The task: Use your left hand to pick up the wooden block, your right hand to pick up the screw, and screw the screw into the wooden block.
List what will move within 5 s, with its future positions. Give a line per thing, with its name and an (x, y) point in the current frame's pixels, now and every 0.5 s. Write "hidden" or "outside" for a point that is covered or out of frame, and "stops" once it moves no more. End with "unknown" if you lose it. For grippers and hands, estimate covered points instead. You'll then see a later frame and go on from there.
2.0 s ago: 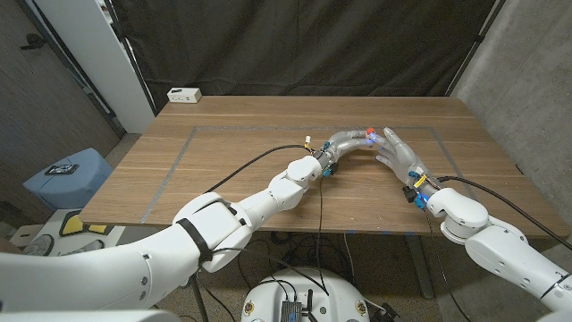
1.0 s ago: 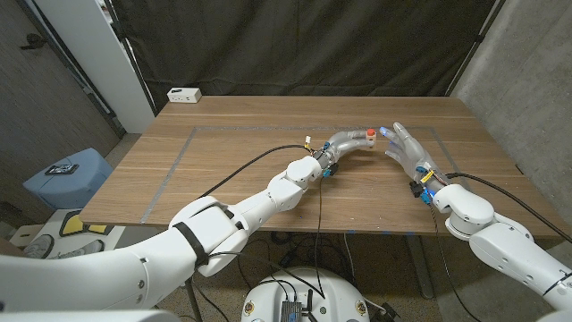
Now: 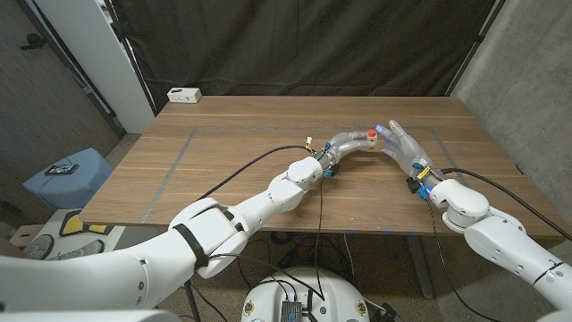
robot's right hand: (383, 123) (381, 122) (380, 122) (378, 122) (377, 123) (377, 124) (377, 126) (372, 127) (371, 125) (376, 122) (380, 120)

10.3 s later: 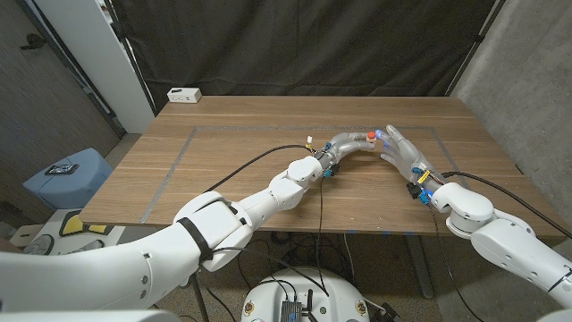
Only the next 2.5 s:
robot's right hand: (379, 129) (378, 130) (379, 130) (384, 128) (388, 125) (389, 123)

